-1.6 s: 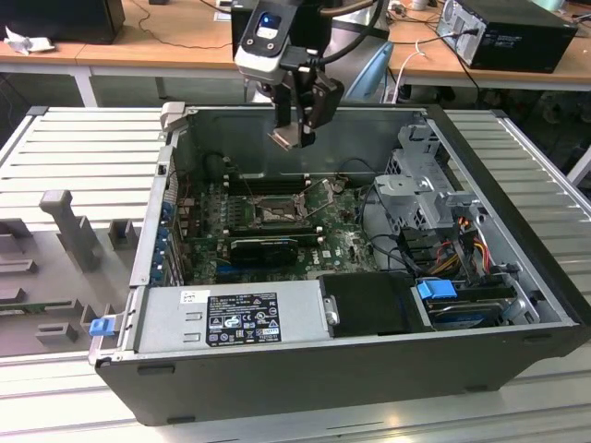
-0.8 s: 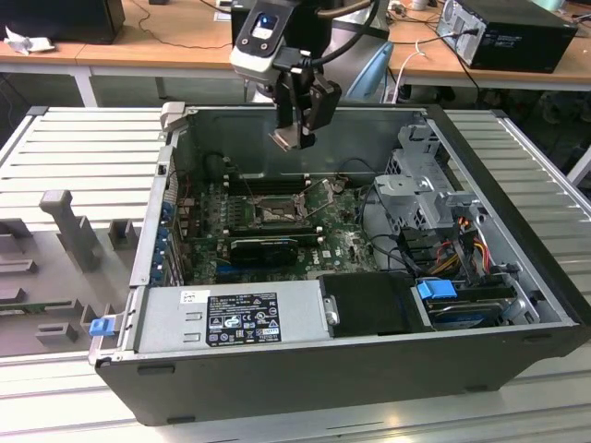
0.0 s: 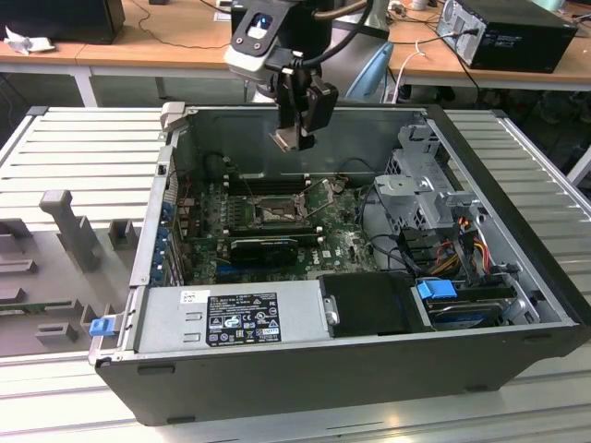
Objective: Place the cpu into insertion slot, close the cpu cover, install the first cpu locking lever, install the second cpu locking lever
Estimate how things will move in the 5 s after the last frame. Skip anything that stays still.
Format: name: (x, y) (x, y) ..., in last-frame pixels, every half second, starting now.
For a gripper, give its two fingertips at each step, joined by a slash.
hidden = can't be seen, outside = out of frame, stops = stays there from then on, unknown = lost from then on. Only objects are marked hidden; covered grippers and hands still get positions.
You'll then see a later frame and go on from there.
silver CPU chip: (293, 138) (293, 139) (294, 140) (295, 141) (295, 145) (295, 148) (294, 150) (294, 152) (294, 154) stops
gripper: (304, 150)/(288, 132) (303, 152)/(290, 133) (302, 153)/(291, 134) (302, 155)/(292, 136) (302, 158)/(292, 139) (302, 161)/(292, 141) (301, 163)/(291, 144) (301, 165)/(291, 145) (301, 167)/(291, 147) stops

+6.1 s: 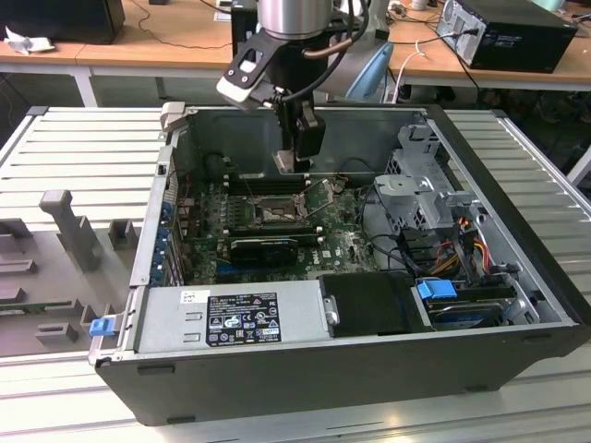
silver CPU chip: (293, 161) (293, 163) (293, 164) (293, 164) (293, 165) (292, 166) (291, 168) (290, 170) (289, 173) (286, 176) (286, 178)
gripper: (300, 173)/(291, 154) (300, 175)/(290, 155) (300, 177)/(291, 157) (299, 178)/(291, 158) (299, 178)/(292, 159) (298, 179)/(292, 159) (296, 181)/(291, 161) (294, 182)/(289, 162) (292, 186)/(288, 166) (289, 190)/(286, 170) (289, 191)/(286, 171)

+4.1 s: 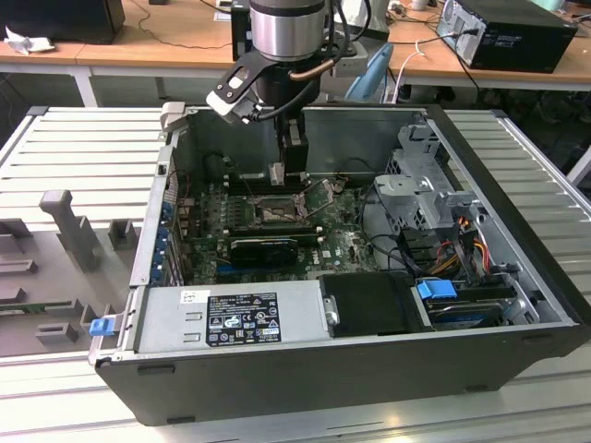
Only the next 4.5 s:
silver CPU chip: (288, 174) (286, 177) (286, 178) (286, 181) (285, 184) (285, 186) stops
gripper: (291, 187)/(287, 167) (289, 190)/(285, 170) (289, 192)/(286, 172) (288, 194)/(286, 174) (288, 197)/(286, 177) (287, 199)/(285, 179) (287, 200)/(285, 180) stops

